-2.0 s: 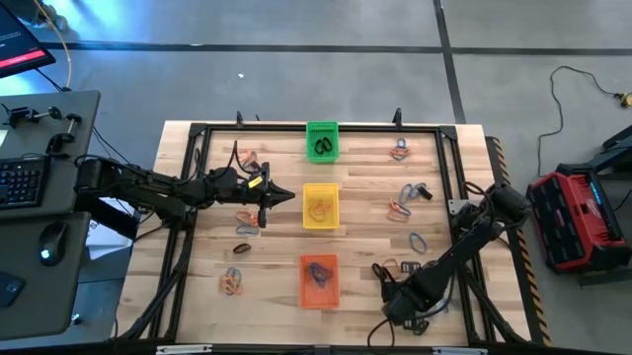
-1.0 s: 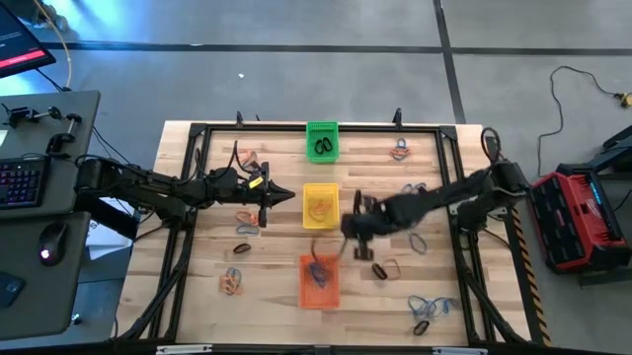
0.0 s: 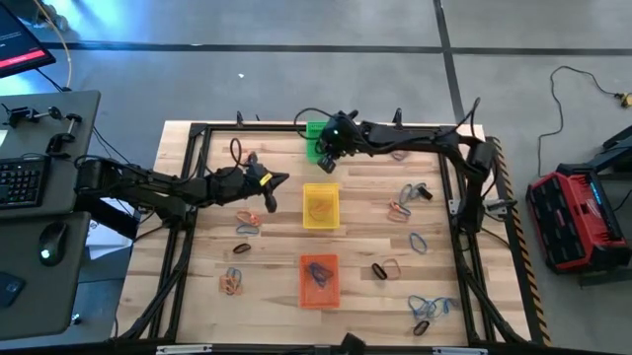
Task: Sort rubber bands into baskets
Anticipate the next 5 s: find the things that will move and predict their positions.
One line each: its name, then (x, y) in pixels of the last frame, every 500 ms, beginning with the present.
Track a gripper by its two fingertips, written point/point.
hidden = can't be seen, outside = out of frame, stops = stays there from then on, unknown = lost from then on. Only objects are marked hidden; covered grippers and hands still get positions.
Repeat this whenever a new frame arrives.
robot's left gripper: (289, 176)/(289, 176) (288, 174)/(288, 174) (288, 175)/(288, 175) (288, 175)/(288, 175) (288, 174)/(288, 174) (289, 174)/(289, 174) (273, 167)/(273, 167) (246, 154)/(246, 154) (244, 156)/(247, 160) (244, 157)/(246, 160) (242, 156)/(242, 156)
robot's right gripper: (324, 147)/(324, 147) (327, 142)/(327, 142) (326, 143)/(328, 142) (328, 144)/(328, 144) (330, 150)/(330, 150) (338, 169)/(338, 169) (361, 181)/(361, 181) stops

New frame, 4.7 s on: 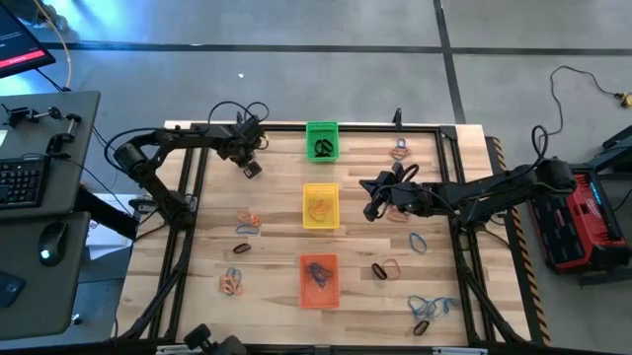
robot's left gripper: (244, 158)/(244, 158) (242, 151)/(242, 151) (253, 150)/(253, 150) (282, 174)/(282, 174) (310, 197)/(310, 197) (319, 204)/(319, 204) (318, 205)/(318, 205) (318, 206)/(317, 212) (310, 212)/(308, 223) (265, 245)/(263, 257) (241, 259)/(241, 270)

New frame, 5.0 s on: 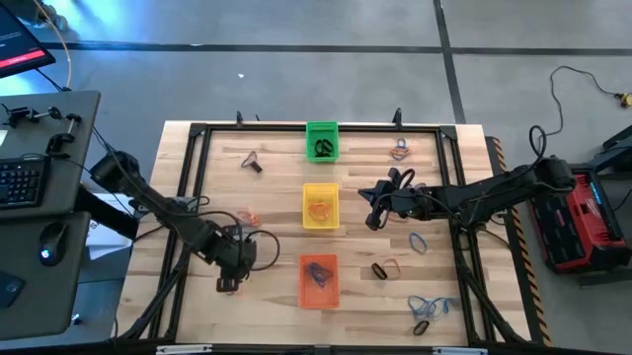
blue rubber band: hidden hidden hidden hidden hidden hidden (297, 267) (316, 271) stops
orange rubber band: (230, 286) hidden hidden hidden hidden hidden (246, 292) stops
robot's left gripper: (241, 259)/(241, 270) (238, 262)/(236, 272) (237, 266)/(236, 273) (241, 274)/(241, 275) (247, 271)/(247, 271) (265, 263)/(265, 263) (301, 251)/(301, 251) (320, 261)/(320, 261) (315, 266)/(315, 266) (316, 264)/(315, 268) (322, 257)/(319, 264)

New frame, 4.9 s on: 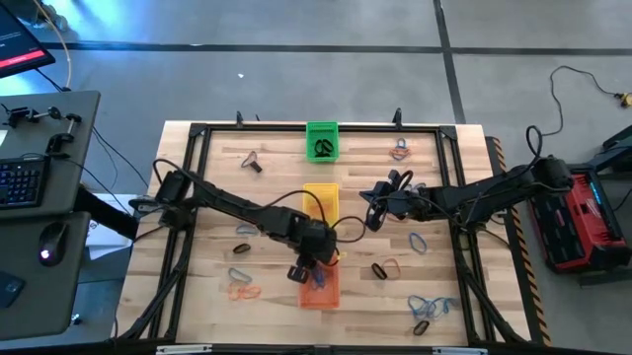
robot's left gripper: (320, 258)/(318, 264) (326, 256)/(324, 261) (317, 241)/(317, 244) (306, 222)/(306, 225) (303, 219)/(303, 222) (290, 215)/(290, 218) (271, 205)/(271, 208) stops
robot's right gripper: (360, 194)/(360, 194) (361, 194)/(361, 194) (366, 196)/(366, 196) (386, 200)/(390, 197) (386, 201)/(391, 197) (388, 202)/(394, 198) (392, 201)/(397, 197) (389, 203)/(395, 200) (392, 201)/(392, 200) (377, 193)/(377, 193) (335, 204)/(335, 204)

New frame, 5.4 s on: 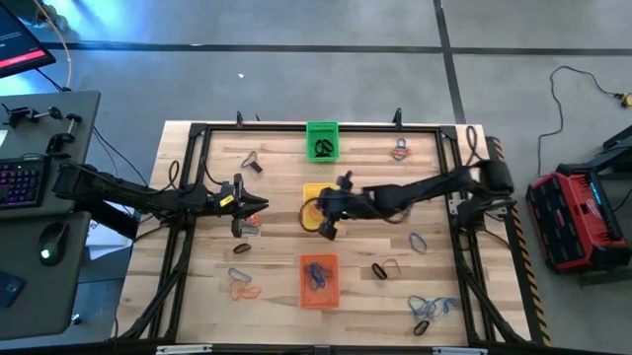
orange rubber band: (251, 163) (251, 163) (251, 163) (251, 163) (251, 163) (251, 163) hidden hidden hidden (273, 164) (273, 164)
robot's left gripper: (269, 202)/(269, 205) (269, 202)/(269, 205) (269, 203)/(269, 206) (268, 196)/(269, 199) (269, 187)/(270, 189) (265, 176)/(267, 179) (260, 165)/(266, 173) (256, 162)/(261, 169) (259, 168)/(259, 168) (262, 163)/(262, 163) (274, 158)/(274, 158)
robot's right gripper: (316, 206)/(316, 206) (319, 205)/(319, 205) (315, 209)/(317, 205) (305, 210)/(305, 209) (334, 200)/(334, 200) (352, 198)/(352, 198) stops

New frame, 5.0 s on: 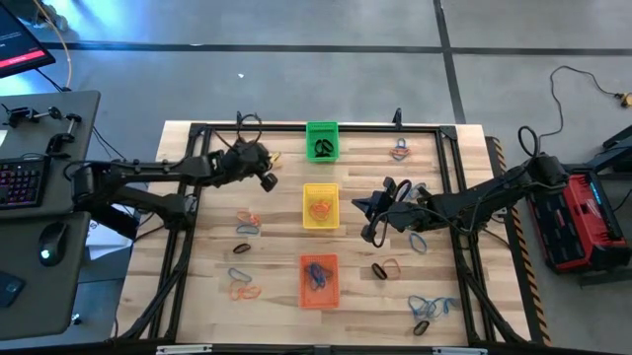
black rubber band: hidden (312, 145) hidden hidden hidden (327, 148) stops
robot's left gripper: (274, 158)/(274, 158) (311, 146)/(311, 146) (325, 141)/(325, 141) (325, 144)/(326, 144) (321, 137)/(323, 143) (321, 139)/(322, 140) (302, 143)/(302, 143) (295, 165)/(295, 165) (296, 186)/(296, 187) stops
robot's right gripper: (352, 202)/(352, 202) (352, 202)/(352, 202) (352, 201)/(352, 201) (352, 201)/(352, 201) (352, 202)/(352, 202) (352, 203)/(352, 203) (353, 203)/(353, 203) (352, 211)/(352, 211) (373, 230)/(375, 225) (403, 237)/(412, 230) (410, 238)/(419, 232)

